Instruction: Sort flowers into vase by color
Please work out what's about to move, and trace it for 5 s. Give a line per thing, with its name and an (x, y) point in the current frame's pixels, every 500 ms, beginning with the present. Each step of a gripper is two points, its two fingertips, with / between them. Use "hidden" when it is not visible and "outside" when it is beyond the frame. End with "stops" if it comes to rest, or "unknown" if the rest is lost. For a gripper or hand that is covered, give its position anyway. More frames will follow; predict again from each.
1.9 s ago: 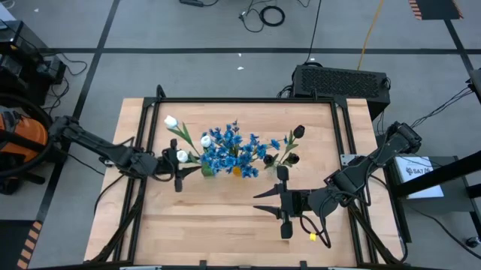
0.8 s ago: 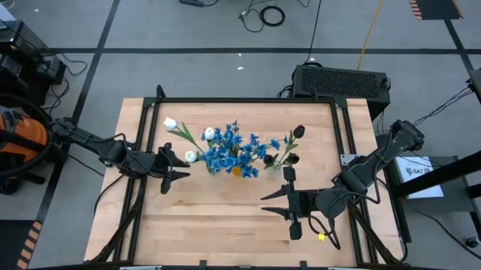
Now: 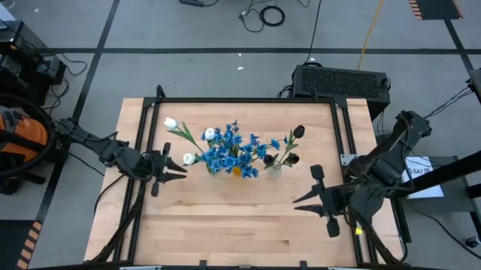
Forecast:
robot's left gripper: (187, 172)/(186, 177) (187, 176)/(187, 177) (189, 177)/(189, 177) (193, 176)/(193, 176) (194, 175)/(194, 176) (195, 174)/(195, 174) (195, 175)/(195, 175) (195, 169)/(195, 169) stops
robot's right gripper: (294, 208)/(293, 203) (303, 197)/(303, 197) (304, 185)/(304, 185) (304, 187)/(304, 187) (302, 187)/(302, 187) (300, 184)/(300, 184) (300, 184)/(300, 184) (302, 184)/(302, 184) (307, 179)/(307, 179) (304, 170)/(304, 170) (302, 165)/(302, 165)

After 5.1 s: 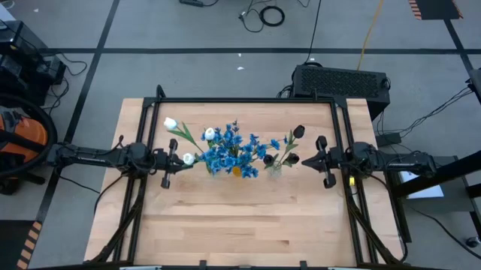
robot's left gripper: (193, 168)/(193, 168) (193, 165)/(193, 165) (192, 161)/(192, 161) (190, 157)/(190, 157) (190, 157)/(190, 157) (189, 161)/(189, 161) stops

